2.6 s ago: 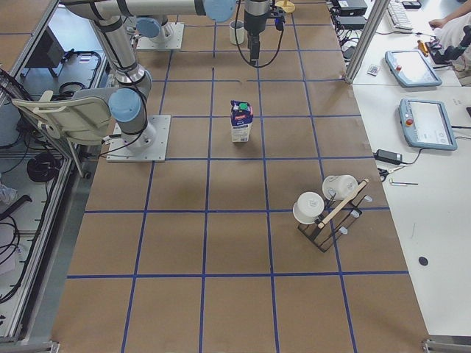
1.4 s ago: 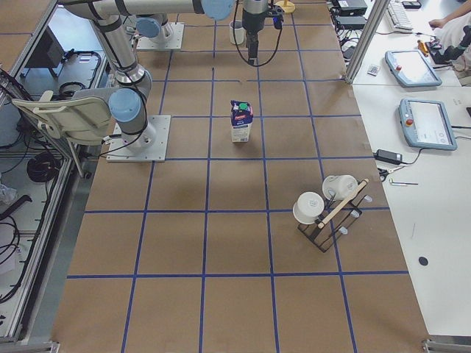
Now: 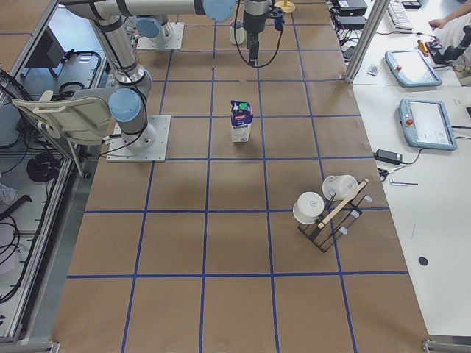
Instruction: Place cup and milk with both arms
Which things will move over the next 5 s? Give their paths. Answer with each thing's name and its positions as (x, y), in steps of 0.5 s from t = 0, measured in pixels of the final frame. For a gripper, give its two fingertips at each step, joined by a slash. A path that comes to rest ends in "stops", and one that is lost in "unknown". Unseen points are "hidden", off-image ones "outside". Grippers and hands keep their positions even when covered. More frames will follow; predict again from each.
robot's left gripper: outside outside outside outside outside/(245, 7) (237, 19)/(238, 29) (234, 25)/(234, 34) (234, 29)/(234, 34) (238, 32)/(238, 32) (246, 37)/(246, 37) (239, 58)/(239, 58)
robot's right gripper: (250, 50)/(252, 65) (253, 57)/(254, 72) (257, 71)/(260, 87) (253, 91)/(256, 108) (251, 96)/(252, 113) (248, 97)/(250, 113) (245, 100)/(247, 115) (242, 101)/(244, 116) (240, 102)/(241, 116) (241, 106)/(241, 114) (243, 107)/(244, 113)

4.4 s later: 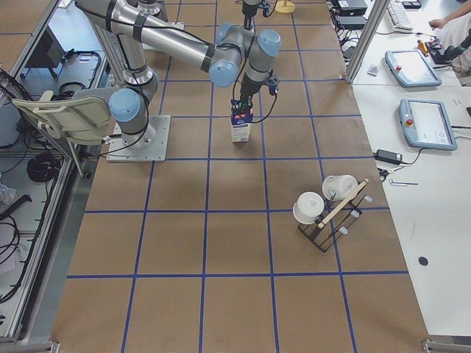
blue and white milk carton: (241, 121) (246, 120) (249, 119) (251, 114) (250, 104) (248, 92) (246, 83) (242, 80) (239, 80) stops
robot's left gripper: (245, 35)/(245, 36) (241, 55)/(241, 56) (233, 67)/(233, 67) (231, 68)/(231, 71) (235, 47)/(234, 57) (243, 10)/(240, 19) outside outside outside outside outside
robot's right gripper: (240, 105)/(241, 114) (242, 107)/(243, 114) (248, 101)/(249, 107) (250, 96)/(251, 102) (250, 88)/(250, 95) (245, 73)/(245, 79) (244, 65)/(243, 70) (241, 64)/(240, 70) (238, 63)/(237, 68) stops

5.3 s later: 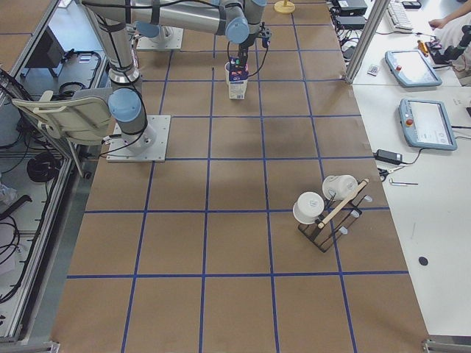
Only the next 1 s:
robot's right gripper: (239, 58)/(239, 70) (250, 58)/(251, 71) (254, 60)/(254, 74)

